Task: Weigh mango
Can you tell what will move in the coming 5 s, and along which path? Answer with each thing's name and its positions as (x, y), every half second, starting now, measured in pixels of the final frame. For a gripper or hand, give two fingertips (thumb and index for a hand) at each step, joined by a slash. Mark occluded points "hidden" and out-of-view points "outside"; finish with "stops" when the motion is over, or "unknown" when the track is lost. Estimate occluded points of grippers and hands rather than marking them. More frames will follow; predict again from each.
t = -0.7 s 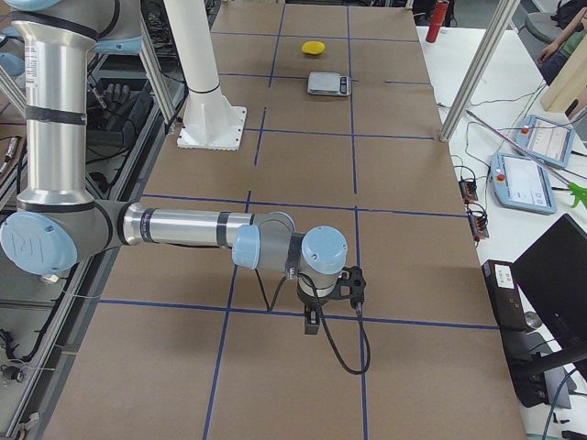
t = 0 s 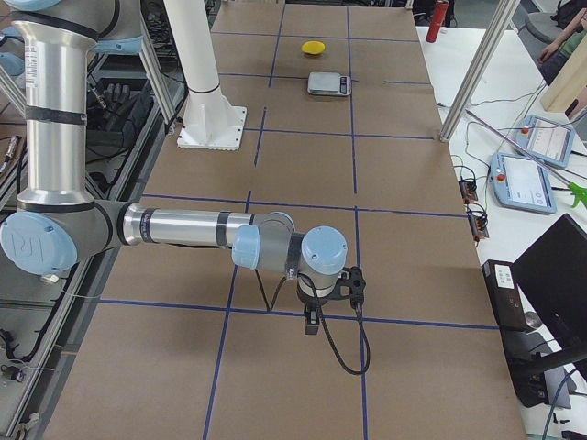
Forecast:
yellow mango: (314, 48) (314, 48) (314, 48) (314, 48) (314, 48) (314, 48) (314, 48) (317, 51) (325, 59) (333, 68) (334, 71)
right gripper: outside outside outside outside (326, 38)/(326, 32) (321, 44)/(322, 37) (316, 49)/(317, 43) (317, 56)/(318, 49) (325, 64)/(326, 58) (334, 73)/(335, 66) (334, 76)/(335, 69)
human hand: (540, 55)/(538, 60) (540, 55)/(538, 61) (540, 56)/(537, 61) (540, 56)/(537, 62) (543, 53)/(540, 58) (551, 40)/(549, 45) (559, 26)/(557, 31) (563, 18)/(562, 23) outside outside outside

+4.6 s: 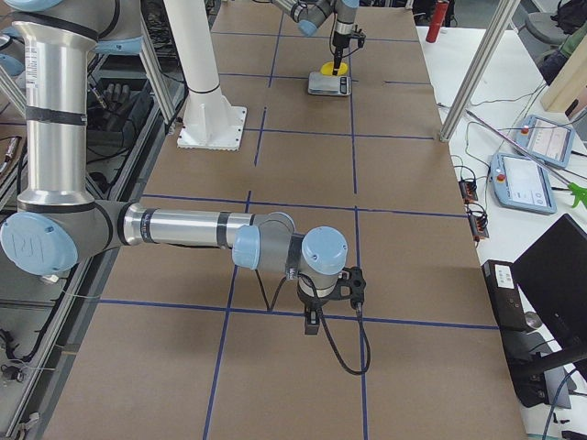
right gripper: (335, 74)/(336, 67) (334, 77)/(335, 69) (333, 79)/(334, 71) (334, 77)/(334, 70) (338, 53)/(339, 46) (340, 39)/(341, 33) outside outside outside outside outside
human hand: outside outside outside (539, 47)/(538, 53) (540, 39)/(541, 45) (538, 31)/(539, 37) (532, 22)/(533, 28) (528, 16)/(529, 23) outside outside outside

